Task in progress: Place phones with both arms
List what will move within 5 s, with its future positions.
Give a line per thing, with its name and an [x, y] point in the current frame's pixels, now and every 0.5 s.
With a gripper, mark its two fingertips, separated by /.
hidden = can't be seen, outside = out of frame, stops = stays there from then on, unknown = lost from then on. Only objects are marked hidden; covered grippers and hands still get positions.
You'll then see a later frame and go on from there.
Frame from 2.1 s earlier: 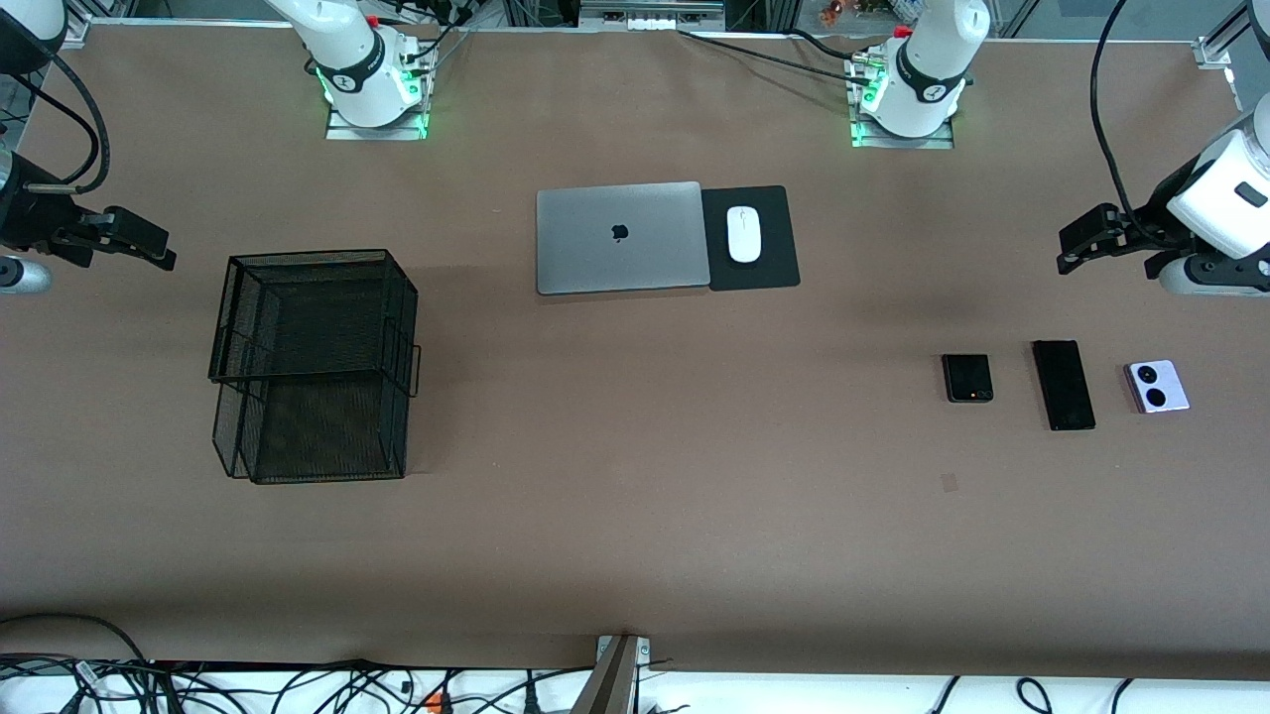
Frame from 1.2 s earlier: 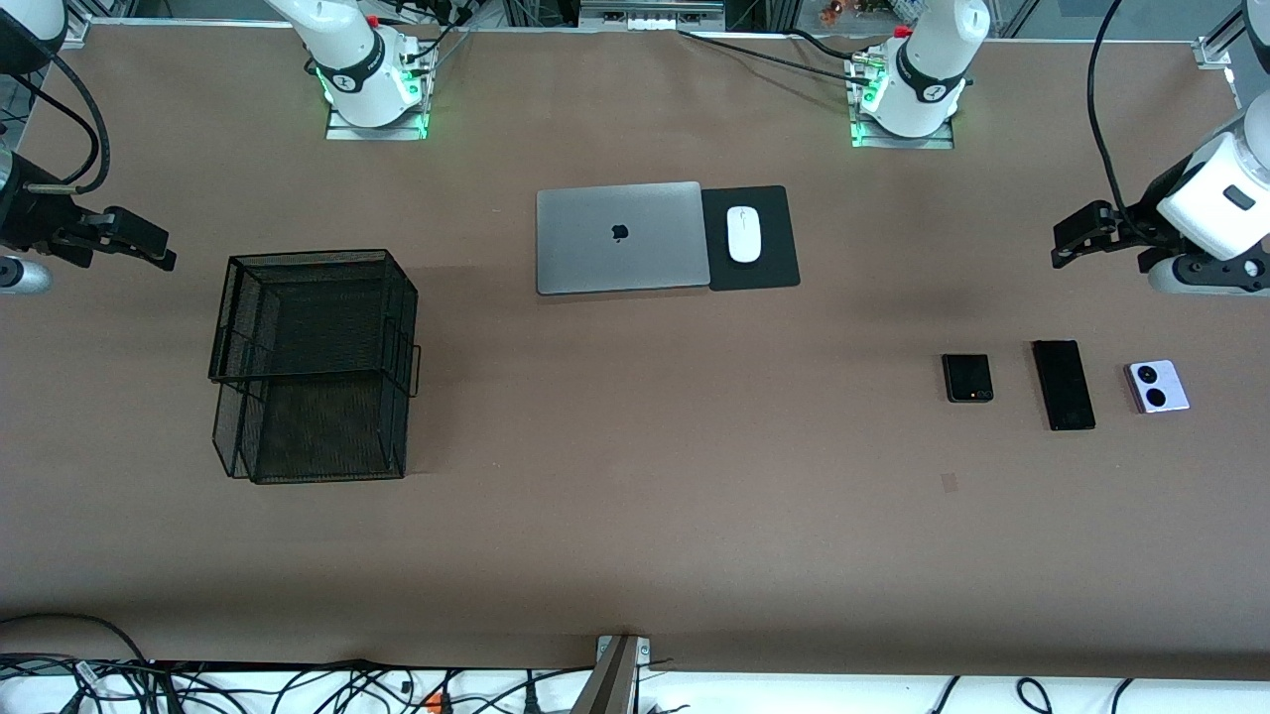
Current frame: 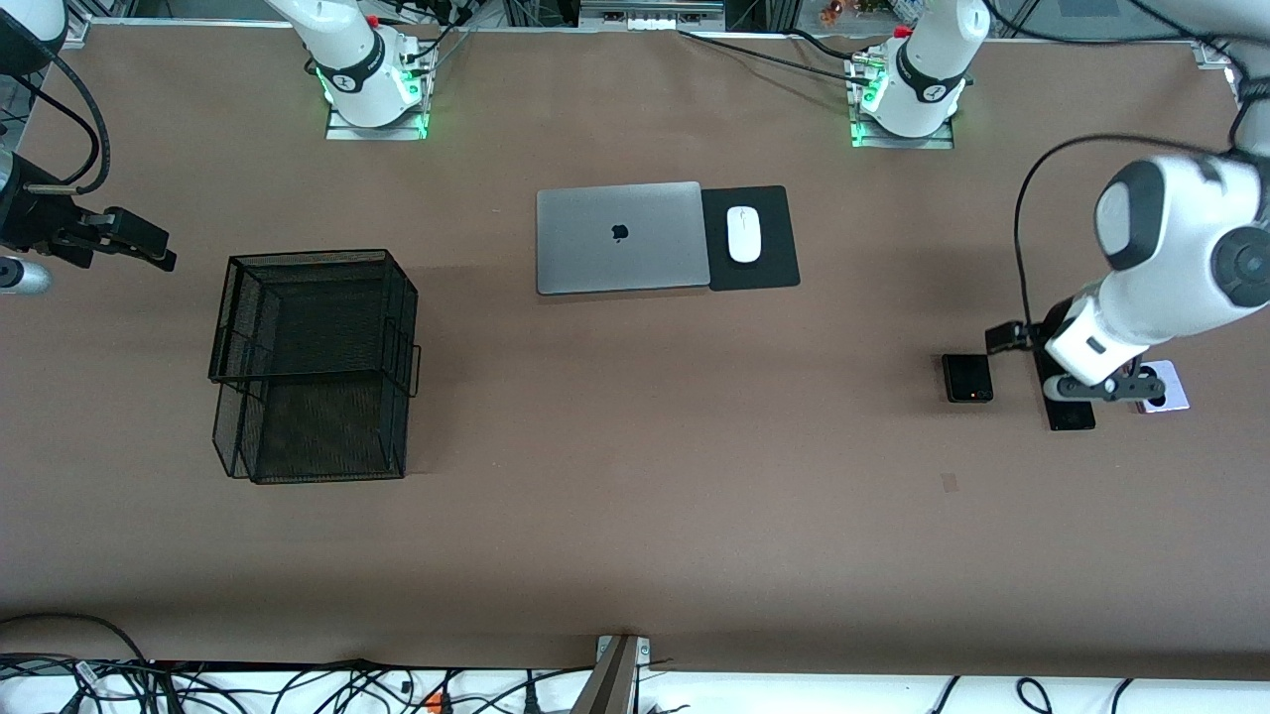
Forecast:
small black folded phone: [966, 377] [966, 377] [966, 377] [966, 377] [965, 379] [932, 389] [822, 391] hidden [681, 397] stops
robot's left gripper: [990, 351]/[1049, 351] [961, 395]/[1013, 396] [946, 382]/[995, 385] [941, 374]/[989, 376] [944, 375]/[985, 377] [922, 388]/[967, 393] [751, 383]/[796, 391] [656, 385]/[698, 391] [654, 394]/[704, 400] [762, 379]/[821, 376] [963, 383]/[1026, 373]
robot's right gripper: [93, 261]/[169, 265] [93, 261]/[169, 265] [93, 262]/[169, 265] [92, 262]/[169, 266] [93, 263]/[170, 266] [96, 264]/[172, 267] [96, 264]/[173, 267] [101, 269]/[177, 272] [129, 295]/[204, 295] [207, 326]/[279, 324] [370, 343]/[437, 350]

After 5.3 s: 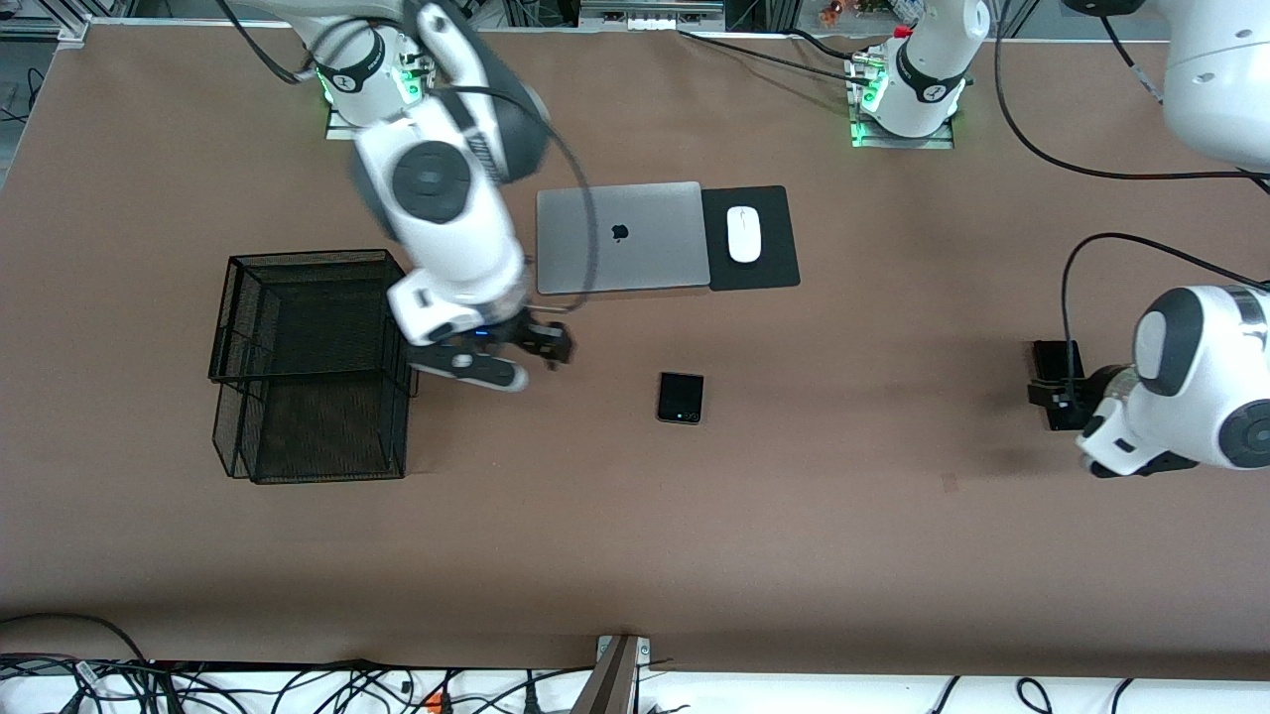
small black folded phone: [681, 397] [681, 397] [681, 397] [681, 397] [681, 397] [677, 393] [672, 388] [664, 382] [540, 368] [334, 315] [256, 306]
long black smartphone: [1064, 385] [1064, 385] [1064, 385] [1061, 383] [1058, 381] [1044, 380] [1027, 378] [1006, 376] [834, 386] [687, 393] [669, 381]
robot's left gripper: [1036, 384]/[1098, 376] [1046, 389]/[1100, 386] [1032, 385]/[1083, 384] [1031, 382]/[1081, 383] [1035, 381]/[1076, 383] [1055, 375]/[1100, 379] [1046, 373]/[1097, 380] [979, 371]/[1027, 380] [808, 380]/[853, 393] [667, 391]/[709, 396] [647, 377]/[686, 379]
robot's right gripper: [488, 349]/[550, 366] [628, 353]/[684, 369] [648, 376]/[699, 391] [651, 393]/[701, 405] [651, 396]/[701, 407] [659, 398]/[701, 404] [655, 399]/[697, 406] [639, 379]/[687, 387] [511, 366]/[565, 373] [297, 326]/[356, 327] [219, 313]/[272, 309]

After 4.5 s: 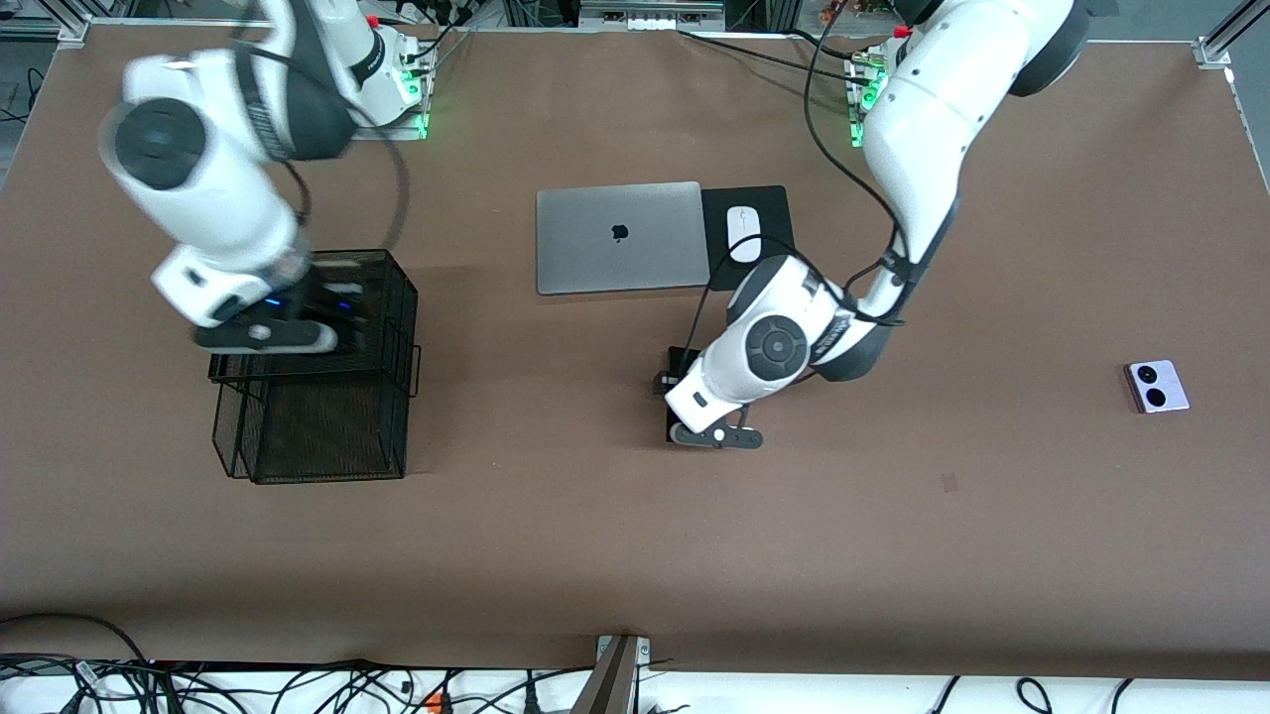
small black folded phone: [333, 315] [255, 306] [266, 312] [273, 317] [274, 321] hidden [274, 321] stops
robot's left gripper: [667, 391]/[708, 396] [647, 377]/[686, 379] [646, 387]/[696, 389] [759, 390]/[816, 382] [943, 382]/[1002, 370] [1068, 368]/[1123, 360] [1131, 385]/[1180, 377] stops
robot's right gripper: [297, 326]/[355, 326] [219, 313]/[272, 309] [228, 311]/[277, 309] [237, 321]/[286, 321] [215, 325]/[276, 324] [316, 339]/[380, 346] [501, 353]/[559, 372] [591, 370]/[642, 392] [634, 374]/[683, 393] [648, 377]/[698, 388] [644, 386]/[696, 389]

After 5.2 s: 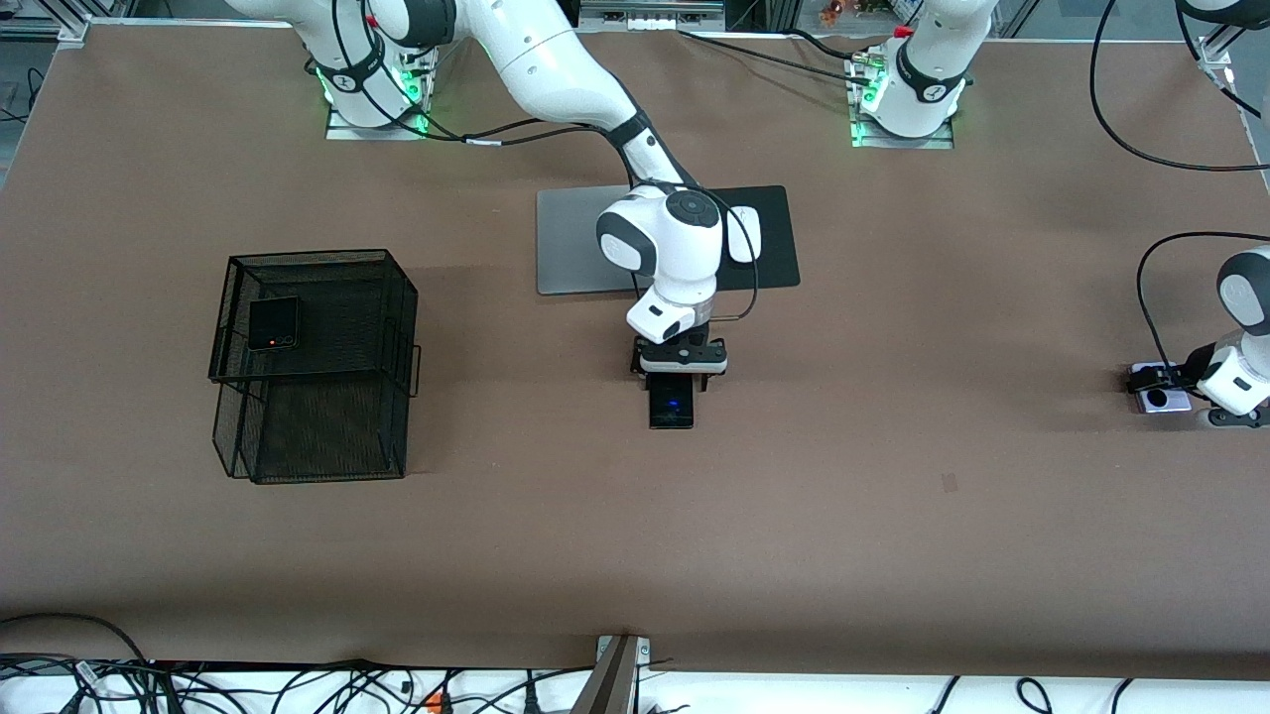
long black smartphone: [671, 383] [671, 383] [667, 384] [596, 370] [443, 338] [358, 290] [345, 287] [343, 300] [338, 314] stops
lavender folded phone: [1161, 387] [1168, 384] [1172, 380] [1079, 387] [894, 398] [729, 404] [679, 402] stops
robot's left gripper: [1132, 388]/[1177, 386] [1135, 387]/[1181, 386] [1148, 373]/[1201, 376] [1070, 387]/[1127, 395] [881, 389]/[932, 400] [687, 404]/[731, 409] [648, 395]/[694, 401] [655, 406]/[708, 412] [781, 383]/[844, 385] [947, 340]/[1023, 349] [1062, 286]/[1144, 288]
robot's right gripper: [649, 388]/[700, 389] [652, 391]/[695, 392] [647, 395]/[689, 397] [589, 377]/[639, 382] [408, 351]/[462, 356] [314, 291]/[365, 294] [326, 291]/[373, 293] [310, 308]/[358, 311] [312, 322]/[362, 325] [297, 314]/[359, 318] [391, 319]/[453, 331]

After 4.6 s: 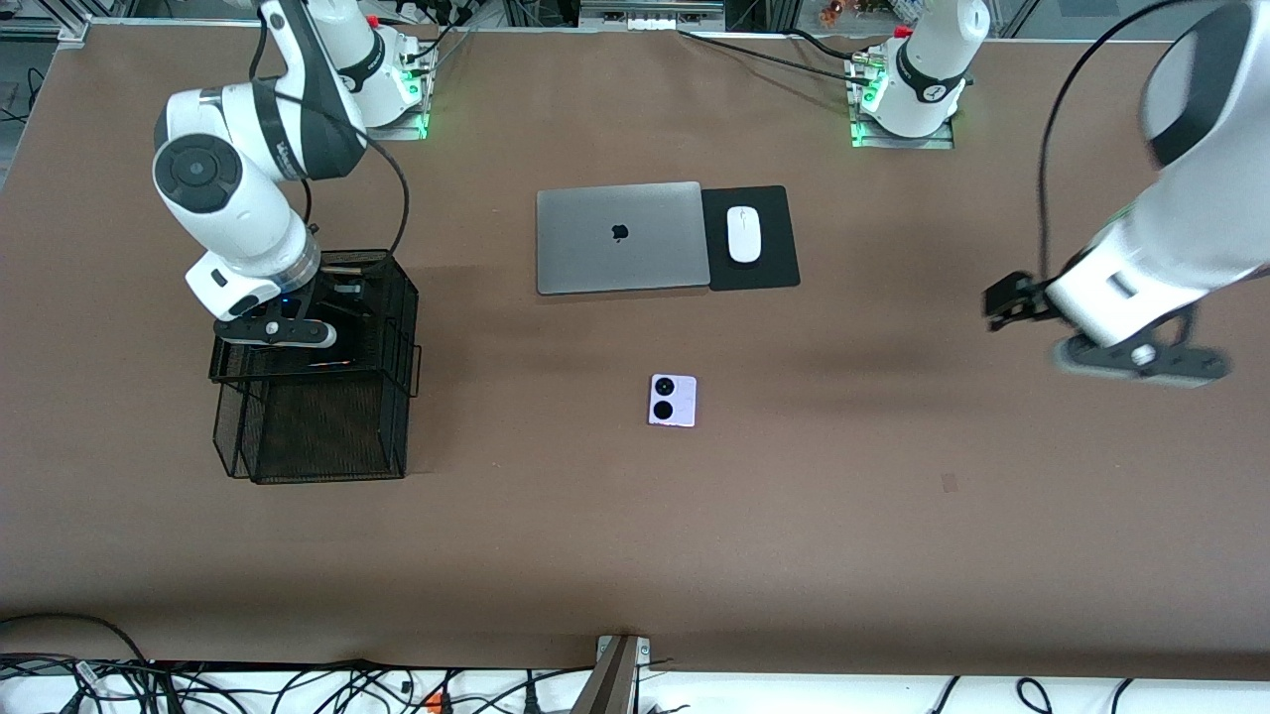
lavender folded phone: [673, 401] [673, 401] [673, 401] [673, 401] [673, 401] [673, 401] [673, 401] [674, 402] [674, 404] [664, 397] [582, 383]
robot's left gripper: [993, 323]/[1075, 332] [1067, 271]/[1148, 271] [1065, 270]/[1146, 270] [1063, 277]/[1144, 278] stops
robot's right gripper: [298, 315]/[361, 320] [453, 323]/[512, 340] [598, 340]/[650, 365] [630, 365]/[678, 391] [651, 376]/[697, 396] [644, 388]/[692, 404] [650, 394]/[699, 406] [650, 396]/[699, 407] [652, 400]/[695, 409] [641, 398]/[685, 407] [576, 383]/[629, 394]

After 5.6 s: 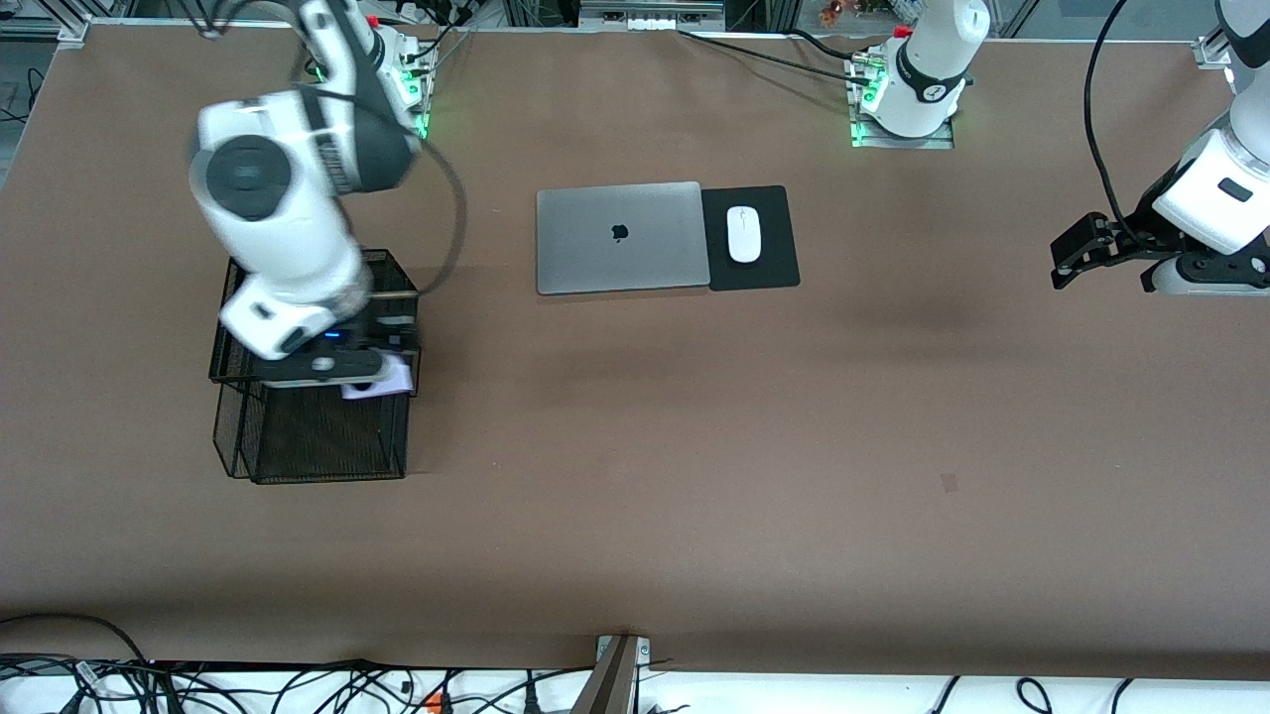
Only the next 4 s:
lavender folded phone: [375, 367] [275, 384] [309, 430] [327, 440] stops
robot's right gripper: [345, 363]/[405, 361] [243, 383]/[298, 372] [283, 429]/[333, 423] [304, 439]/[349, 438] [294, 439]/[347, 437] [216, 403]/[282, 398] [167, 309]/[240, 310] [112, 258]/[186, 265] [110, 251]/[183, 257]

